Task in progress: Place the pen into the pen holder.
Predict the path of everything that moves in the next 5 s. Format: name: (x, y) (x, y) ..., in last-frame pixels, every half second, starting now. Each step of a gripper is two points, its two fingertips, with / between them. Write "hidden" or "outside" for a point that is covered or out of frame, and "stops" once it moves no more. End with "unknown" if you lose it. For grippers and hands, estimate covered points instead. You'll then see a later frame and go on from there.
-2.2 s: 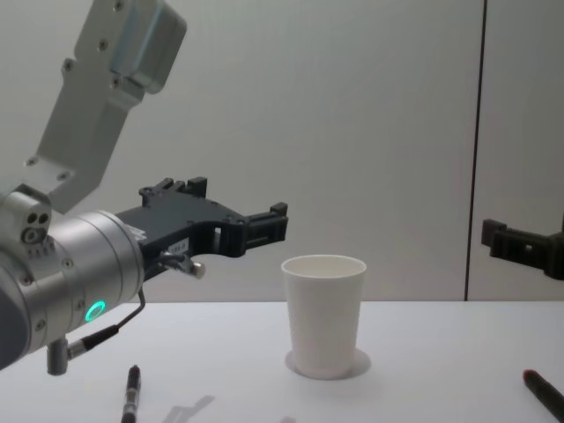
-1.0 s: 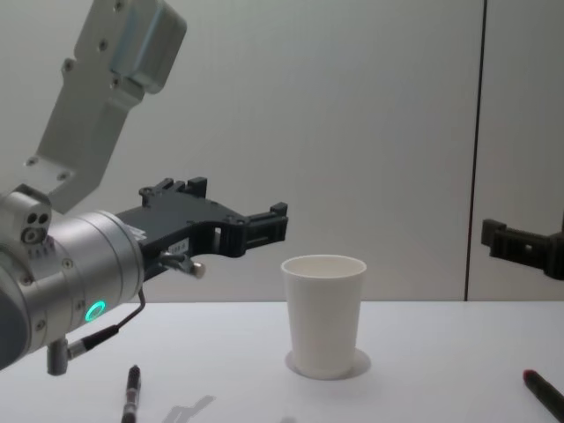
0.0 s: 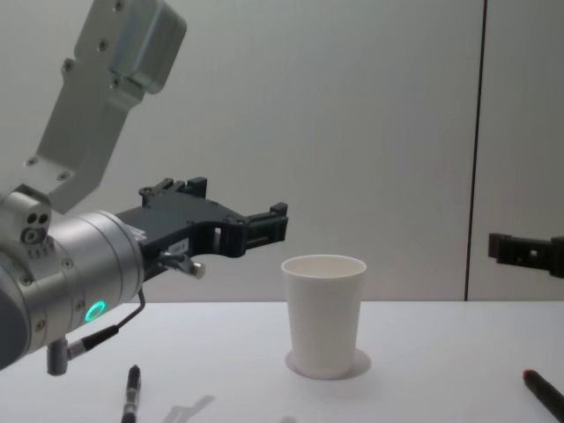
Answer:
right gripper: (493, 246)/(562, 237) (503, 265)/(562, 258) (498, 283)/(562, 276) (501, 299)/(562, 292) (509, 320)/(562, 314) (503, 338)/(562, 332) (492, 355)/(562, 350) (488, 369)/(562, 364) (484, 376)/(562, 373) (500, 380)/(551, 375) (517, 383)/(538, 378)

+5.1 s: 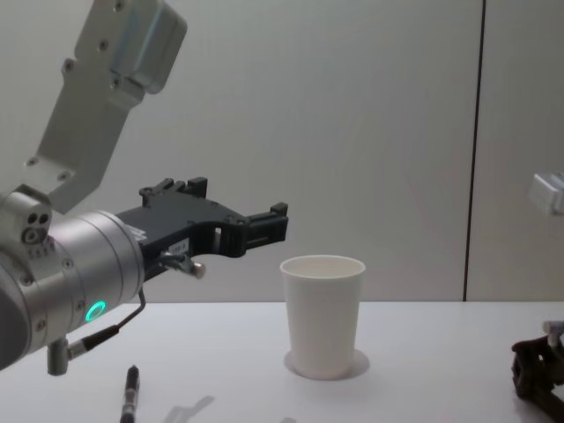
black marker with red ends: (551, 405) (549, 374) (547, 344) (546, 314) (537, 267) (522, 220) (499, 177) (467, 153) (432, 150) (403, 152) (380, 162)
right gripper: (520, 384)/(536, 378) (516, 348)/(532, 341) (513, 311)/(529, 305) (509, 275)/(525, 268) (500, 219)/(515, 213) (488, 168)/(504, 162) (469, 124)/(488, 117) (442, 99)/(462, 91) (412, 96)/(432, 89) (386, 99)/(406, 92) (365, 109)/(385, 103)

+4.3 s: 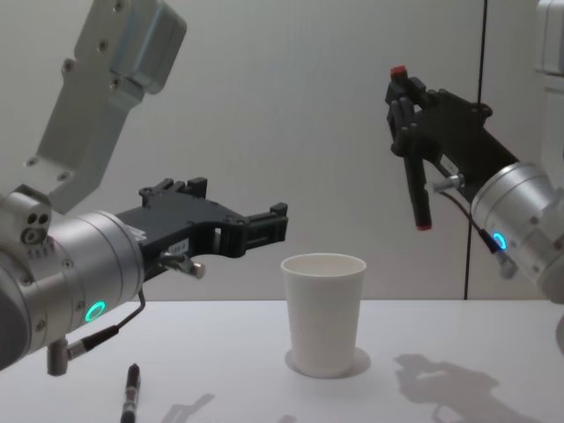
black marker with red ends: (412, 148) (389, 158) (366, 168) (344, 178) (338, 191) (327, 227) (308, 296) stops
right gripper: (394, 94)/(414, 87) (373, 105)/(393, 99) (353, 115)/(372, 110) (332, 126)/(352, 122) (326, 141)/(345, 136) (316, 153)/(344, 148) (302, 162)/(350, 156) (308, 156)/(374, 149) (353, 144)/(420, 139) (409, 138)/(479, 135) (457, 159)/(530, 155)

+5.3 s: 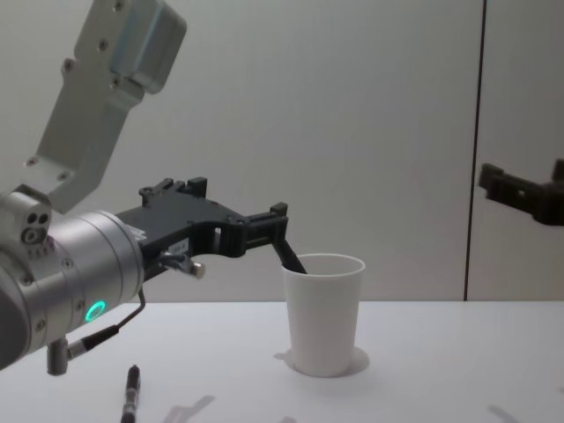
left gripper: (200, 189)/(281, 219) (200, 189)/(281, 219) (200, 189)/(281, 219) (196, 193)/(277, 223) (178, 213)/(258, 245) (160, 233)/(240, 266) (145, 251)/(224, 288) (129, 269)/(209, 310) (112, 297)/(191, 333) (102, 323)/(182, 351) (100, 336)/(183, 357)
right gripper: (486, 176)/(561, 172) (525, 216)/(562, 211) (544, 245)/(562, 241) (560, 269)/(562, 265) (561, 272)/(562, 268) (562, 275)/(562, 271) stops

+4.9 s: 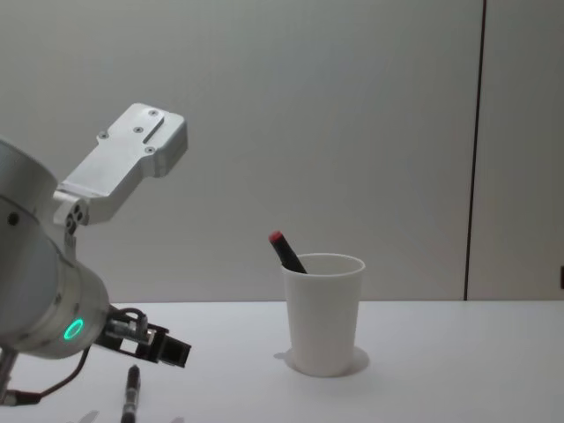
black and silver pen: (130, 401) (130, 401) (130, 401) (130, 401) (130, 401) (130, 401) (130, 401) (129, 402) (123, 404) (112, 406) (101, 401)
left gripper: (100, 333)/(183, 355) (97, 347)/(180, 366) (96, 362)/(178, 379) (95, 376)/(177, 391) (91, 384)/(175, 398) (89, 387)/(174, 398) (88, 393)/(171, 403) (105, 398)/(160, 405) (125, 402)/(145, 406) (117, 405)/(134, 407) (107, 397)/(123, 400)

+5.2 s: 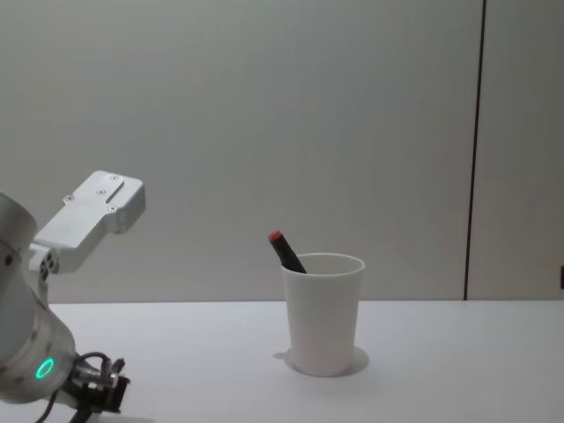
black and silver pen: (97, 397) (93, 375) (121, 317) (161, 256) (202, 212) (249, 185) (297, 166) (345, 147) (406, 154) (453, 163) (471, 168)
left gripper: (103, 392)/(120, 395) (101, 367)/(119, 370) (120, 316)/(137, 321) (149, 261)/(165, 268) (186, 218)/(200, 226) (232, 189)/(245, 197) (278, 171)/(292, 178) (324, 153)/(338, 160) (385, 160)/(399, 166) (430, 169)/(446, 175) (447, 174)/(463, 180)

